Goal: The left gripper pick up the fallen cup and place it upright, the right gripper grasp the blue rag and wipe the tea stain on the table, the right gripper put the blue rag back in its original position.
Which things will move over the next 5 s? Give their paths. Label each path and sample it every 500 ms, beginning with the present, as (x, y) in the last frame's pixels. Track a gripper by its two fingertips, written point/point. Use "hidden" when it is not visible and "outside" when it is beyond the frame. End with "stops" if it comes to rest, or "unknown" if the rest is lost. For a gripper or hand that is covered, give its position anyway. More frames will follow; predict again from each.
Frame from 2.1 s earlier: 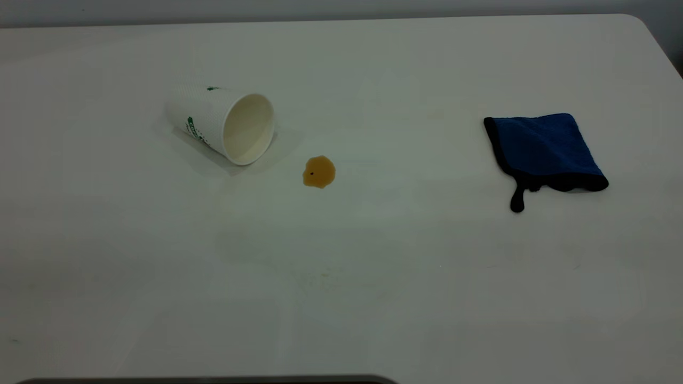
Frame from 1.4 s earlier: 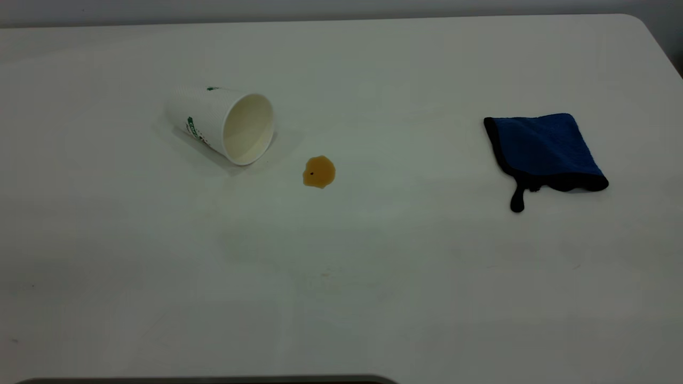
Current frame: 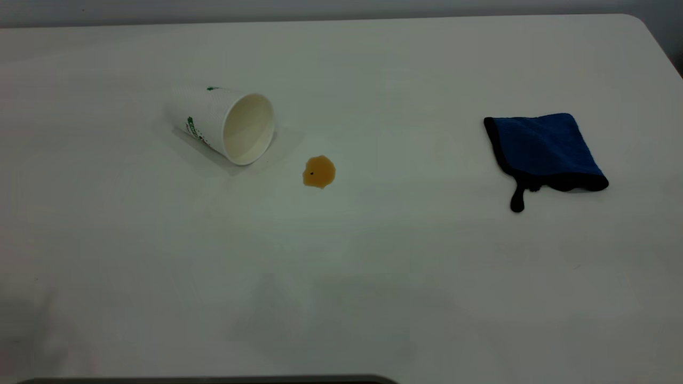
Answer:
white paper cup: (221, 124) (221, 124) (221, 124) (221, 124) (221, 124) (220, 124) (216, 123) (212, 118) (208, 112) stops
robot's left gripper: outside outside (227, 40)/(267, 69) (259, 89)/(293, 120) (245, 115)/(278, 145) (237, 112)/(269, 138) (236, 115)/(253, 129) (212, 63)/(212, 63) (173, 63)/(173, 63) (178, 98)/(178, 98) (164, 94)/(191, 91)

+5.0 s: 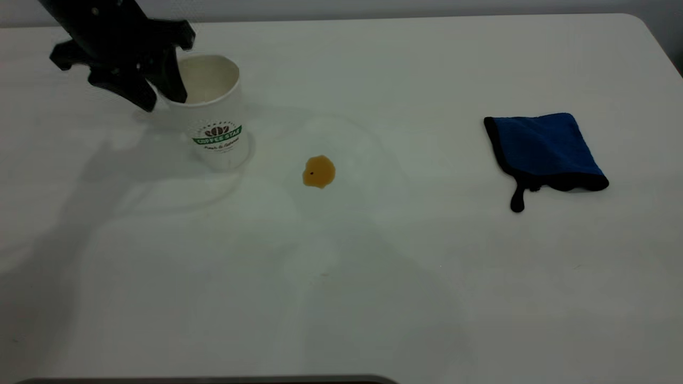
blue rag with black trim: (544, 154) (544, 154) (544, 154) (544, 154) (544, 154) (544, 154) (544, 154) (544, 154) (544, 154) (544, 154) (504, 147)
robot's left gripper: (162, 91)/(192, 87) outside outside stops
robot's right gripper: outside outside outside outside outside outside outside outside (550, 106)/(589, 89) (535, 149)/(570, 131) (537, 159)/(542, 156)

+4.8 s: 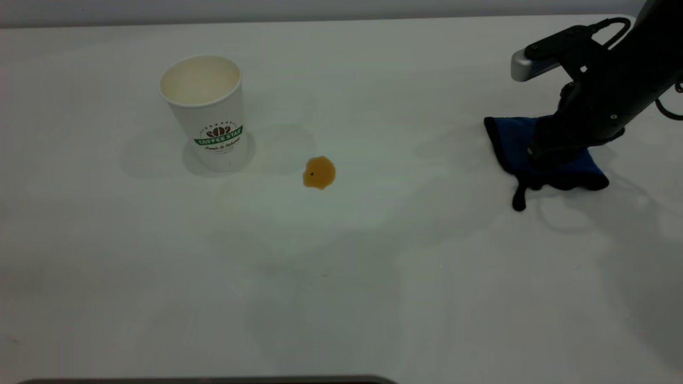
blue rag with black trim: (544, 154) (445, 137) (320, 161) (371, 175) (358, 187) (368, 210) (437, 196) (512, 157) (520, 153) stops
robot's right gripper: (539, 166)/(568, 150) (450, 145)/(452, 142) (329, 168)/(331, 166) (354, 229)/(356, 226) (385, 156)/(387, 154) (337, 244)/(339, 243) (496, 173)/(498, 171) (520, 132)/(539, 123) outside outside outside

